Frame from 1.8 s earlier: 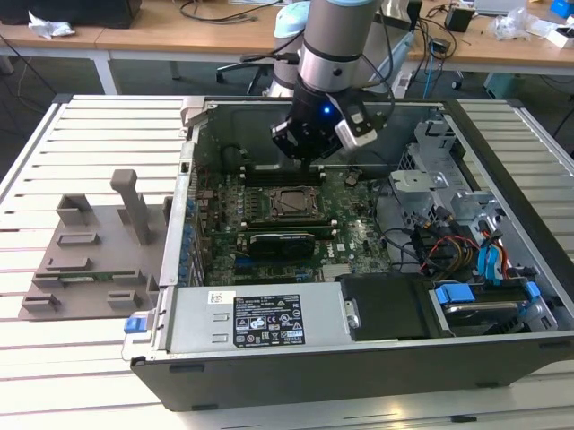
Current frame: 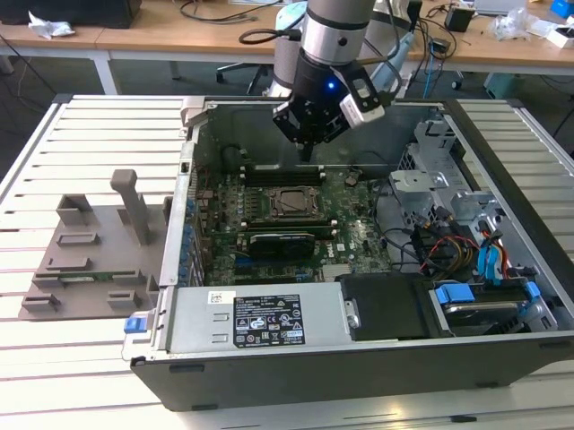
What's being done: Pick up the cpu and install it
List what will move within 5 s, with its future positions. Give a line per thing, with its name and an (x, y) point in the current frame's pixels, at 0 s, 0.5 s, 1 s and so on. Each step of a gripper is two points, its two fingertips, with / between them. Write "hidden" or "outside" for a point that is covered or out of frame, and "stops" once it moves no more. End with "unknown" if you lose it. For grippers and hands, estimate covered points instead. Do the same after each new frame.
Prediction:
gripper: (304, 161)/(304, 161) (305, 157)/(304, 157) (305, 153)/(305, 153) (306, 148)/(306, 148) (306, 147)/(306, 147) (306, 147)/(306, 147) (306, 147)/(306, 147) (307, 150)/(306, 150) (307, 152)/(307, 152) stops

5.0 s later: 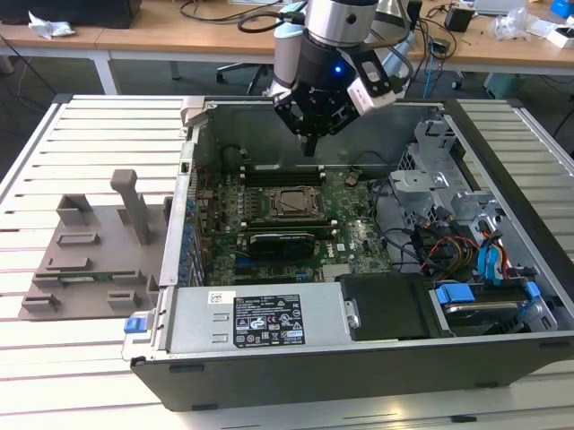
gripper: (308, 155)/(307, 155) (308, 156)/(307, 156) (308, 156)/(308, 156) (308, 158)/(308, 158) (308, 160)/(308, 160) (309, 162)/(308, 162) (309, 163)/(309, 163) (309, 164)/(309, 164) (309, 161)/(308, 161) (307, 170)/(307, 170) (305, 177)/(305, 177)

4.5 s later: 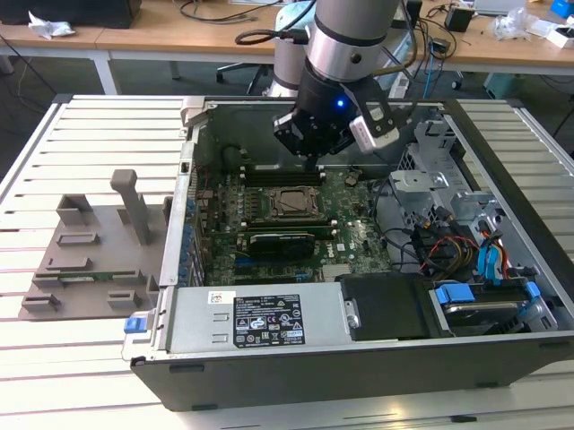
gripper: (307, 170)/(307, 170) (305, 177)/(305, 177) (305, 182)/(304, 182) (304, 189)/(303, 189) (303, 194)/(303, 194) (303, 198)/(302, 198) (301, 203)/(301, 203) (297, 209)/(297, 209) (293, 214)/(293, 214) (286, 218)/(286, 218) (279, 220)/(279, 220)

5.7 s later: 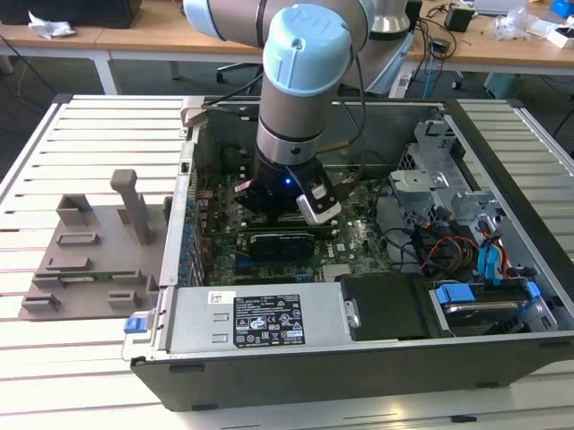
gripper: (271, 222)/(271, 222) (271, 220)/(270, 220) (270, 219)/(270, 219) (269, 219)/(269, 219) (269, 217)/(269, 217) (273, 212)/(272, 212) (276, 205)/(276, 205) (276, 192)/(276, 192) (277, 188)/(276, 188) (278, 189)/(277, 189) (282, 193)/(282, 193)

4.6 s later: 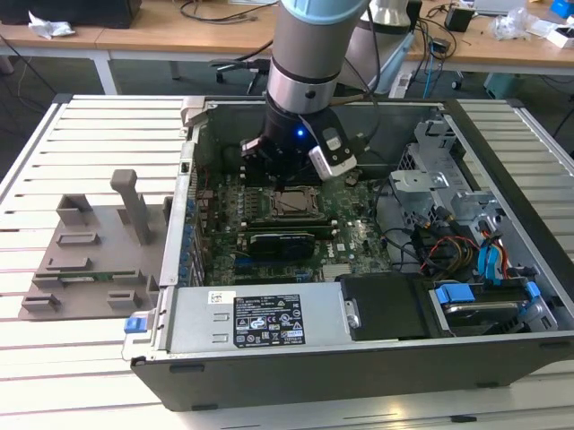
gripper: (280, 189)/(280, 189) (282, 195)/(282, 195) (283, 200)/(282, 200) (283, 205)/(282, 205) (279, 210)/(279, 210) (278, 214)/(277, 214) (275, 217)/(274, 217) (273, 219)/(272, 219) (270, 219)/(270, 219) stops

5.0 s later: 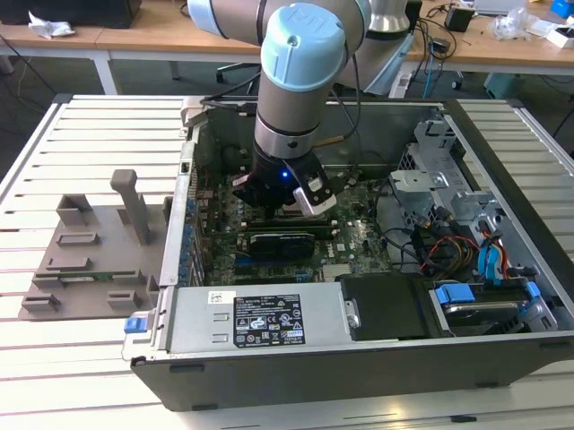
gripper: (268, 216)/(268, 216) (271, 212)/(271, 212) (283, 207)/(283, 207) (294, 203)/(293, 203) (295, 206)/(295, 206) (295, 205)/(295, 206) (295, 203)/(295, 203) (296, 201)/(295, 201) (296, 198)/(296, 198) (296, 194)/(296, 195) (297, 190)/(297, 190)

